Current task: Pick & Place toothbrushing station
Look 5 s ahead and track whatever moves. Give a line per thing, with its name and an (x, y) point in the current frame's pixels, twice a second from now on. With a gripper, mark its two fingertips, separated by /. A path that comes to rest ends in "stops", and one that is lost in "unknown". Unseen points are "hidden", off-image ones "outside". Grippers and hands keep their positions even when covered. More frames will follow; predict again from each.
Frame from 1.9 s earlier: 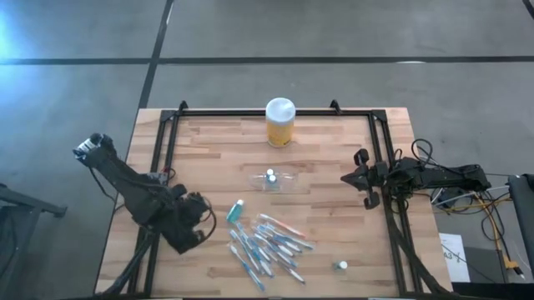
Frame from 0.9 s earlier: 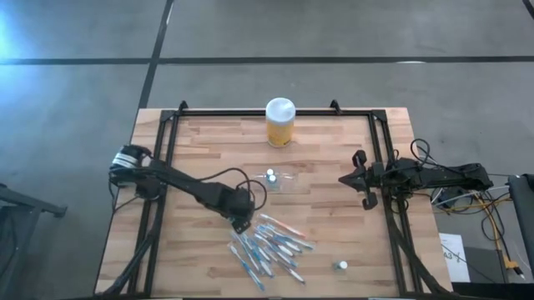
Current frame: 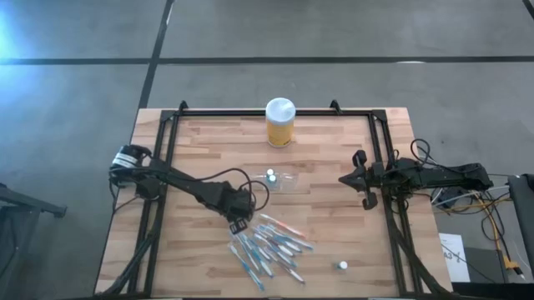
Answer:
teal toothpaste tube with white cap: hidden (234, 193) hidden hidden hidden hidden hidden (245, 203) (236, 202) (243, 202) (249, 203)
robot's left gripper: (238, 209)/(239, 212) (240, 203)/(241, 205) (241, 197)/(241, 200) (238, 185)/(236, 199) (239, 182)/(236, 196) (240, 186)/(236, 198) (242, 193)/(241, 196) (242, 200)/(241, 204) (239, 201)/(239, 205) (246, 201)/(245, 205) (252, 204)/(252, 207)
robot's right gripper: (338, 180)/(338, 180) (338, 180)/(338, 180) (339, 180)/(338, 180) (339, 180)/(338, 180) (338, 180)/(338, 180) (337, 179)/(337, 179) (337, 179)/(337, 179) (337, 179)/(337, 179) (328, 180)/(328, 180) (286, 191)/(284, 181) (271, 201)/(268, 187)

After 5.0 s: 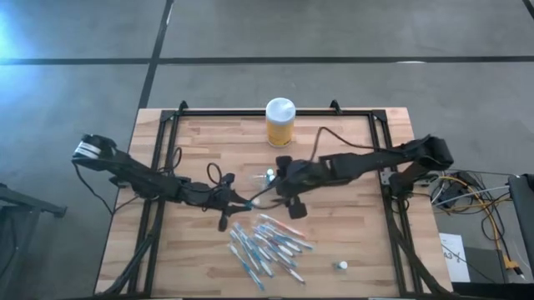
teal toothpaste tube with white cap: (249, 203) (250, 203) (251, 203) (251, 203) (252, 203) (255, 203) (255, 203) (263, 211) (287, 190) hidden hidden
robot's left gripper: (252, 204)/(252, 207) (253, 203)/(253, 206) (253, 203)/(253, 206) (253, 203)/(253, 206) (254, 203)/(253, 206) (254, 203)/(253, 207) (253, 200)/(253, 209) (241, 191)/(240, 208) (222, 189)/(221, 196) (221, 192)/(221, 193) (222, 194)/(222, 195)
robot's right gripper: (271, 201)/(268, 187) (262, 212)/(257, 200) (257, 209)/(252, 197) (259, 208)/(254, 196) (258, 208)/(253, 196) (256, 207)/(253, 201) (256, 207)/(254, 202) (265, 211)/(262, 207) (292, 190)/(291, 184) (296, 168)/(296, 163) (285, 172)/(283, 168)

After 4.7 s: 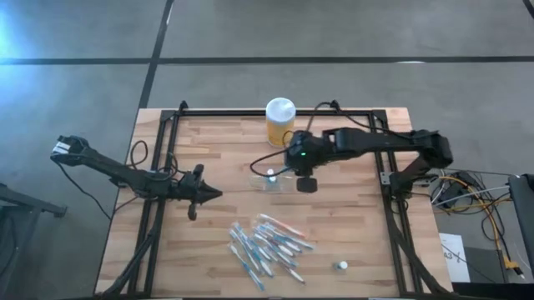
robot's left gripper: (221, 192)/(221, 193) (222, 196)/(222, 196) (222, 198)/(222, 199) (222, 198)/(222, 199) (222, 198)/(222, 199) (222, 198)/(222, 199) (222, 198)/(222, 199) (222, 198)/(222, 199) (222, 198)/(222, 199) (219, 186)/(219, 186) (212, 183)/(212, 183)
robot's right gripper: (289, 169)/(289, 164) (280, 170)/(278, 166) (279, 171)/(276, 167) (278, 171)/(277, 166) (278, 169)/(276, 164) (279, 170)/(278, 165) (277, 173)/(275, 166) (280, 163)/(279, 152) (320, 157)/(320, 146) (354, 171)/(353, 167) (357, 179)/(356, 178)

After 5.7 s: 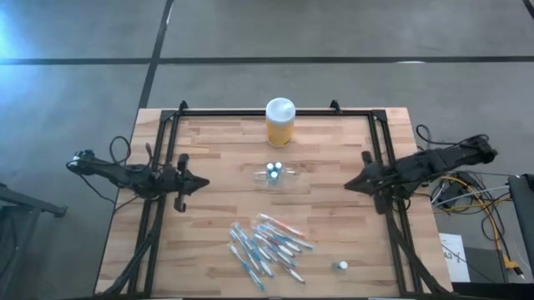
teal toothpaste tube with white cap: (340, 266) (340, 266) hidden hidden hidden hidden hidden hidden hidden (338, 200) (335, 193)
robot's left gripper: (208, 181)/(208, 183) (209, 185)/(209, 186) (209, 190)/(209, 191) stops
robot's right gripper: (343, 190)/(343, 189) (337, 229)/(337, 228) (343, 268)/(338, 257) (346, 275)/(339, 259) (346, 275)/(339, 261) (345, 273)/(338, 260) (344, 271)/(339, 262) (342, 270)/(340, 265) (329, 245)/(326, 240) (345, 203)/(343, 198) (348, 199)/(346, 195)

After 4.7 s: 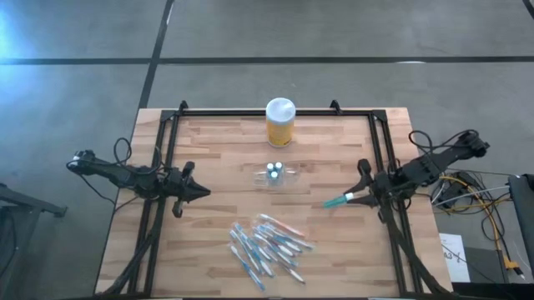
teal toothpaste tube with white cap: (338, 200) (334, 189) (330, 178) (327, 171) hidden hidden hidden hidden hidden hidden (281, 173)
robot's right gripper: (346, 202)/(344, 197) (348, 198)/(346, 193) (341, 183)/(341, 179) (324, 173)/(325, 168) (294, 166)/(293, 161) (284, 167)/(284, 162) (279, 170)/(280, 166) (277, 167)/(278, 163) (279, 171)/(280, 167) (279, 174)/(281, 165) (289, 166)/(291, 156)

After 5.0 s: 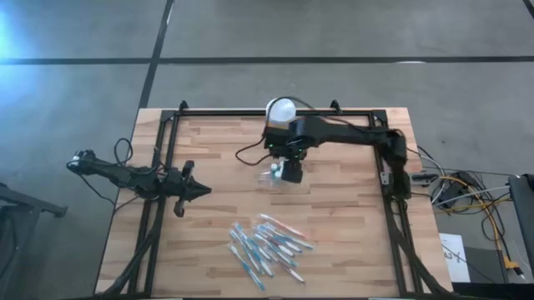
robot's left gripper: (210, 190)/(210, 192) (214, 196)/(213, 197) (221, 198)/(221, 198) (232, 191)/(232, 191) (245, 184)/(246, 184) (256, 183)/(256, 184) (256, 180)/(256, 180) (256, 177)/(256, 178) (256, 178)/(256, 178) (256, 180)/(257, 180) (251, 179)/(252, 180)
robot's right gripper: (289, 166)/(291, 156) (303, 163)/(306, 155) (312, 168)/(312, 168) (312, 173)/(312, 173) (308, 178)/(308, 177) (306, 175)/(306, 175) (303, 175)/(303, 175) (302, 179)/(302, 179) (301, 179)/(301, 179) (302, 178)/(302, 178) (301, 182)/(301, 182)

